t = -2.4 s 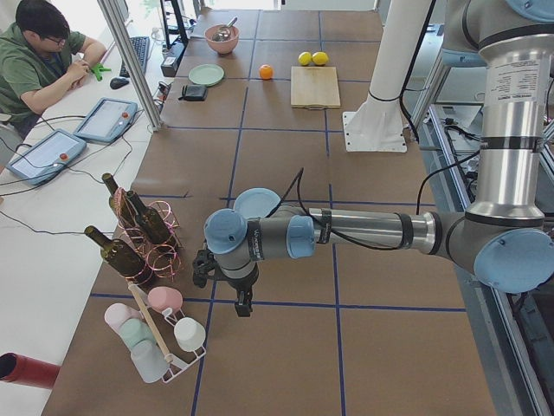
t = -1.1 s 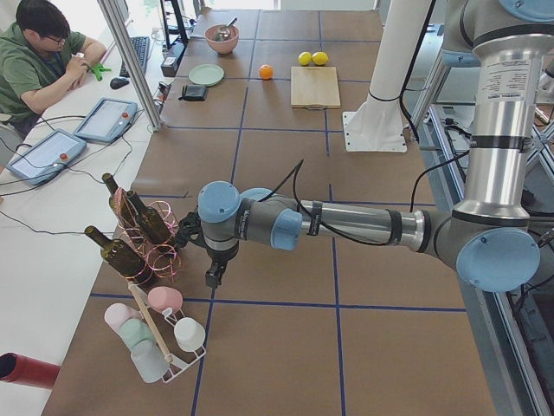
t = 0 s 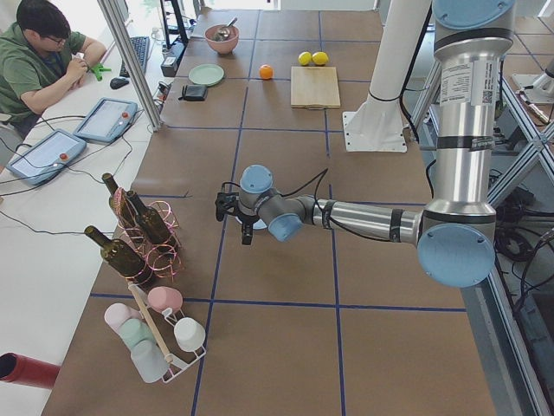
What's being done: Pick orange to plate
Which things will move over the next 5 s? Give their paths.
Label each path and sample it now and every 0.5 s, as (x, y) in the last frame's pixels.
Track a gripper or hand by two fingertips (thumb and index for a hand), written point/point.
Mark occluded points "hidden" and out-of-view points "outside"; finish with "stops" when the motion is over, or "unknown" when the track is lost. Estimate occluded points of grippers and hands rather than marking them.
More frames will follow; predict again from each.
light blue plate: (257, 208) (257, 208) (257, 207) (258, 204) (259, 201) (242, 176) (221, 143) (242, 135) (263, 127) (268, 125) (269, 126)
robot's left gripper: (244, 241)/(246, 218) (255, 241)/(254, 219) (261, 240)/(261, 220) (261, 233)/(261, 224) (261, 221)/(261, 220) (242, 202)/(242, 201) (227, 158)/(227, 158) (255, 137)/(255, 136) (272, 137)/(272, 137) (272, 140)/(270, 133) (256, 142)/(253, 125)
robot's right gripper: (269, 4)/outside (268, 4)/outside (268, 4)/outside (268, 5)/outside (268, 5)/outside (266, 5)/(266, 0) (264, 9)/(264, 3) (263, 9)/(263, 3) (263, 10)/(263, 4) (264, 13)/(264, 7) (262, 29)/(263, 23)

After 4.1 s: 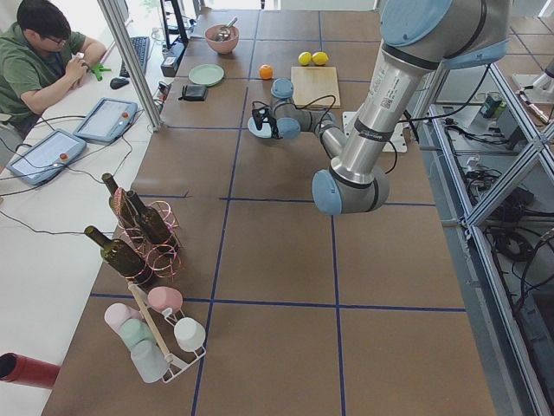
orange: (266, 72) (266, 72) (266, 72) (266, 72) (266, 72) (266, 72) (266, 72) (265, 72) (264, 73) (263, 80) (265, 100)
human hand on the left: (81, 58)/(88, 66) (81, 58)/(88, 66) (81, 58)/(88, 66) (81, 58)/(88, 66) (81, 58)/(88, 66) (81, 58)/(88, 66) (81, 58)/(88, 66) (81, 58)/(88, 66) (82, 60)/(89, 66) (86, 63)/(93, 70) (90, 70)/(96, 75)
human hand on the right: (76, 80)/(73, 88) (76, 80)/(73, 88) (76, 80)/(73, 88) (76, 80)/(73, 88) (76, 80)/(73, 88) (76, 80)/(73, 88) (76, 80)/(73, 88) (76, 80)/(73, 87) (76, 79)/(73, 87) (69, 67)/(68, 76) (58, 67)/(60, 76)
robot's left gripper: (273, 137)/(273, 137) (268, 141)/(266, 131) (253, 143)/(251, 125) (240, 148)/(241, 130) (235, 150)/(238, 132) (235, 150)/(238, 132) (235, 150)/(238, 132) (235, 150)/(238, 132) (232, 150)/(235, 132) (223, 164)/(232, 148) (219, 200)/(231, 183)
robot's right gripper: (263, 10)/(264, 5) (263, 15)/(264, 10) (262, 35)/(263, 29) (265, 59)/(265, 50) (267, 69)/(266, 60) (266, 74)/(265, 64) (266, 78)/(265, 68) (266, 79)/(265, 71) (265, 77)/(264, 69) (262, 85)/(262, 78) (264, 107)/(263, 99)

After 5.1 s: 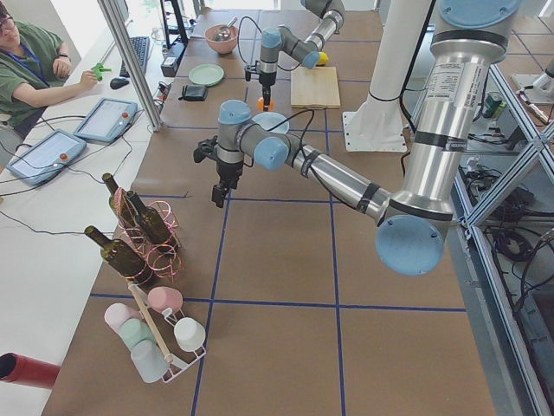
orange: (266, 104) (268, 114) (269, 122) stops
human hand on the left: (91, 72)/(97, 76) (60, 89)/(66, 94) (39, 101)/(45, 106) (39, 98)/(45, 103) stops
human hand on the right: (55, 67)/(58, 76) (58, 77)/(62, 83) (59, 84)/(64, 89) (54, 85)/(59, 91) (49, 86)/(54, 92) stops
robot's left gripper: (220, 207)/(233, 190) (217, 228)/(232, 210) (219, 237)/(234, 218) (215, 251)/(230, 231) (220, 282)/(235, 256) (235, 292)/(245, 262) (236, 296)/(245, 265) stops
robot's right gripper: (265, 112)/(264, 103) (269, 124)/(268, 114) (269, 128)/(267, 116) (263, 108)/(262, 97) (256, 70)/(255, 60) (254, 44)/(251, 35) (262, 23)/(258, 15) (271, 8)/(268, 3) (273, 4)/outside (272, 2)/outside (269, 1)/outside

